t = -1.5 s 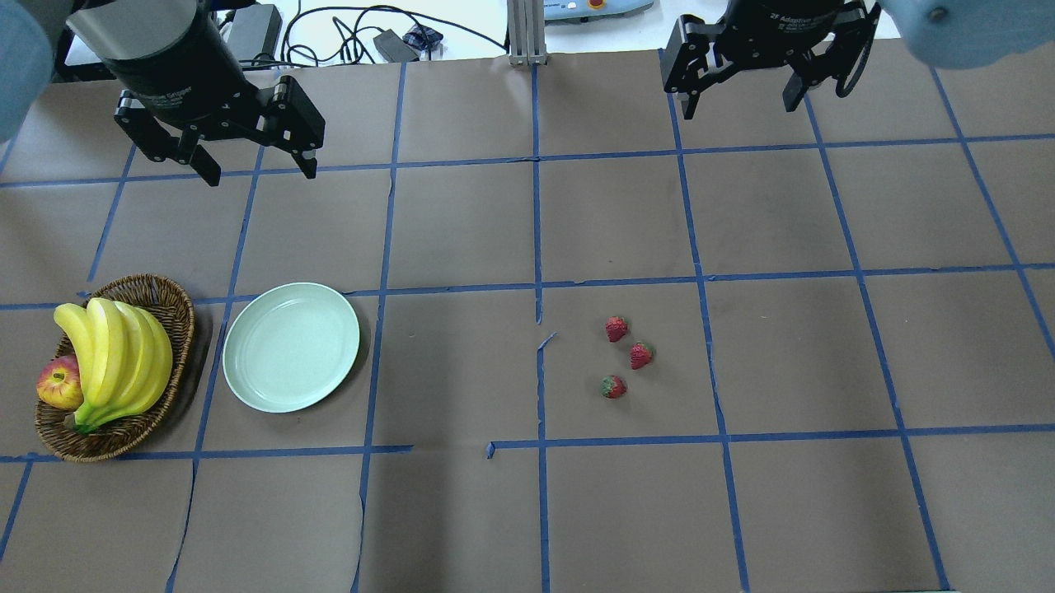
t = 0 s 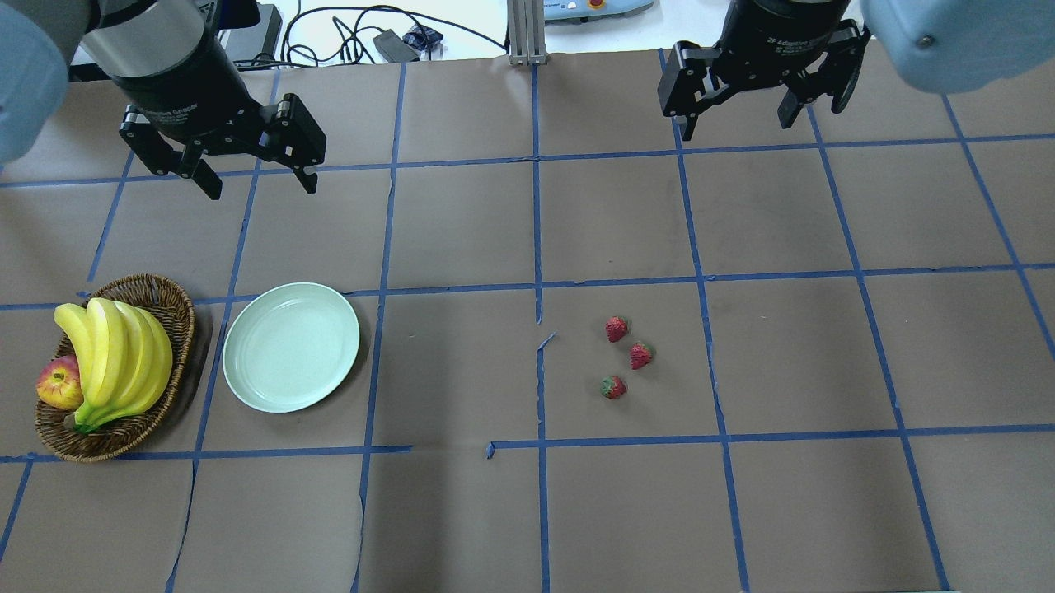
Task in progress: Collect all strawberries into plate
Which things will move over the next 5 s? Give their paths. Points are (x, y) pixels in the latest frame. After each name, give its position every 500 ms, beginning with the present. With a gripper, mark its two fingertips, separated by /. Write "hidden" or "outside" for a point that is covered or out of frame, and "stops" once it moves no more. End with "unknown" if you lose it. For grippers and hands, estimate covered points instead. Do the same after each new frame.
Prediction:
red strawberry: (617, 328) (617, 328) (617, 328) (617, 328) (617, 328) (617, 328) (615, 325) (545, 317) (473, 344) stops
robot's right gripper: (688, 132)/(779, 121) (667, 176)/(751, 167) (612, 279)/(676, 269) (590, 313)/(648, 304) (595, 318)/(644, 313) (598, 328)/(642, 326) (608, 328)/(629, 327) (534, 318)/(556, 319) (464, 345)/(488, 347) (485, 334)/(546, 332) (577, 366)/(639, 364)

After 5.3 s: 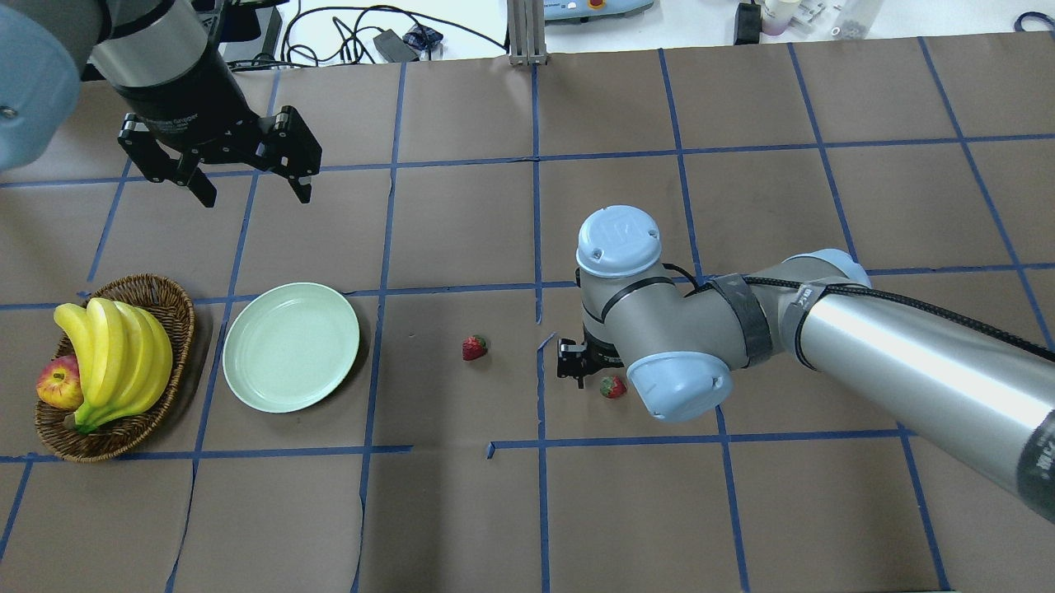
red strawberry: (612, 387) (612, 387) (561, 367) (504, 344) (500, 351) stops
red strawberry: hidden hidden hidden (641, 354) (641, 354) (641, 354) (641, 354) (641, 354) (592, 335) (530, 311) (497, 312)
robot's right gripper: (586, 381)/(647, 379) (595, 387)/(633, 386) (576, 356)/(598, 356) (494, 341)/(516, 343) (477, 351)/(527, 353) (534, 315)/(594, 308) (601, 339)/(656, 329) (617, 361)/(664, 353) (614, 337)/(636, 335) (525, 312)/(546, 314) (486, 315)/(514, 319)

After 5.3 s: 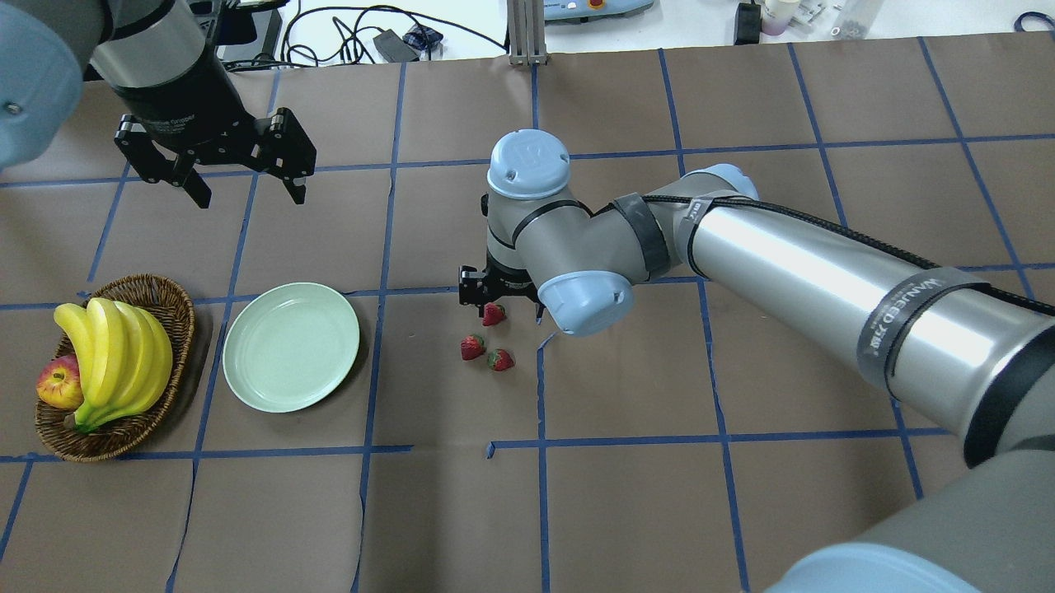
red strawberry: (473, 348) (473, 348) (473, 348) (473, 348) (473, 348) (473, 348) (473, 348) (473, 347) (468, 346) (409, 326) (330, 301)
robot's left gripper: (212, 202)/(299, 198) (212, 203)/(299, 198) (212, 203)/(299, 199) (219, 205)/(304, 200) (308, 236)/(381, 233) (402, 296)/(462, 294) (428, 328)/(482, 329) (436, 338)/(486, 339) (453, 346)/(483, 346) (435, 320)/(456, 320) (317, 299)/(339, 301)
robot's right gripper: (490, 310)/(538, 311) (599, 254)/(664, 248) (694, 186)/(781, 178) (712, 180)/(806, 169) (708, 181)/(801, 169) (705, 187)/(797, 175) stops

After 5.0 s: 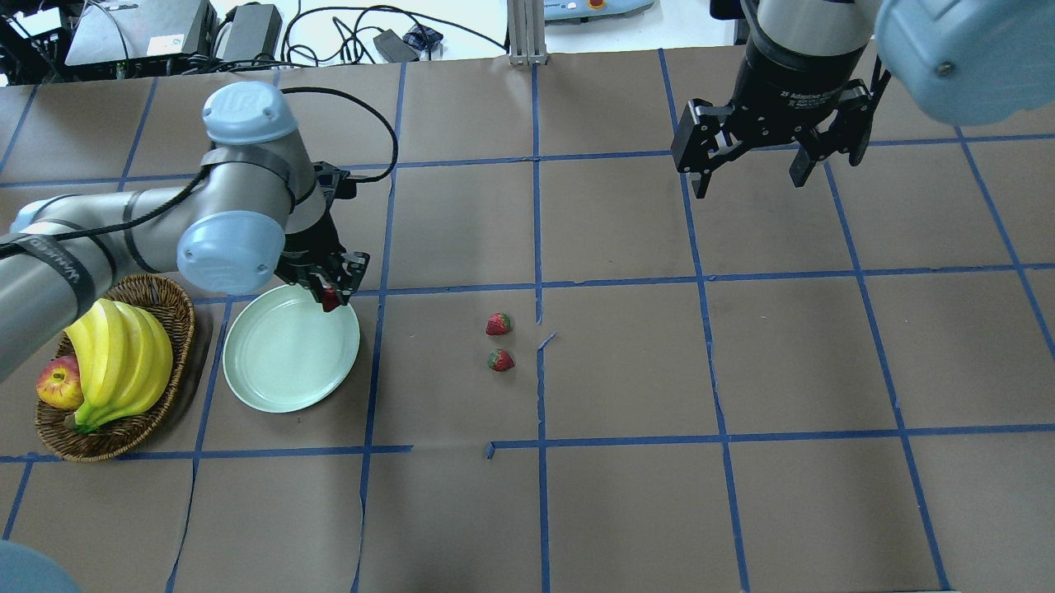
red strawberry: (331, 298) (295, 353) (284, 374) (290, 362) stops
red strawberry: (498, 324) (498, 324) (498, 324) (498, 324) (498, 324) (467, 320) (413, 311) (340, 333) (302, 356) (307, 366) (311, 376)
robot's left gripper: (322, 299)/(343, 301) (281, 338)/(315, 340) (345, 305)/(406, 297) (444, 305)/(499, 291) (472, 317)/(520, 305) (484, 320)/(508, 314) (438, 304)/(458, 302) (311, 325)/(333, 325) (313, 344)/(353, 341) (397, 326)/(450, 316) (469, 341)/(517, 330)

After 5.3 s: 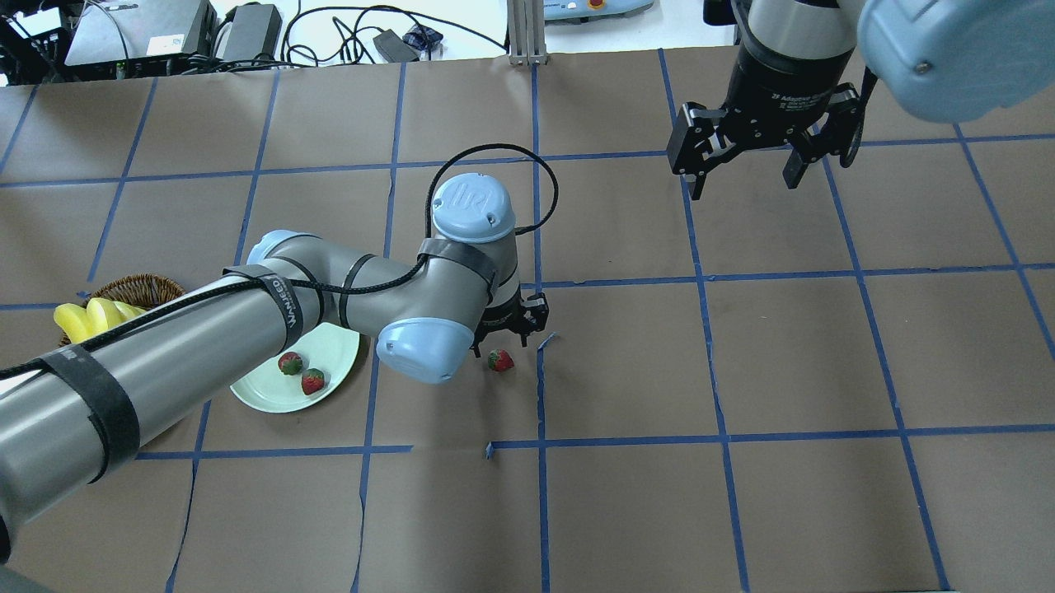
red strawberry: (499, 359) (498, 357) (462, 339) (367, 327) (320, 332) (342, 332) (338, 335) stops
robot's left gripper: (478, 351)/(522, 340) (487, 361)/(513, 355) (461, 338)/(482, 334) (341, 317)/(362, 316) (291, 337)/(314, 337) (239, 324)/(297, 327) (213, 260)/(276, 262) (267, 175)/(344, 172) (286, 155)/(369, 151) stops
robot's right gripper: (697, 192)/(785, 182) (698, 192)/(787, 182) (698, 192)/(787, 182) (698, 192)/(786, 182) (697, 192)/(785, 183) (697, 193)/(785, 182) (697, 192)/(785, 182) (697, 192)/(785, 182) (695, 164)/(783, 154) (691, 145)/(780, 135) (692, 145)/(781, 135)

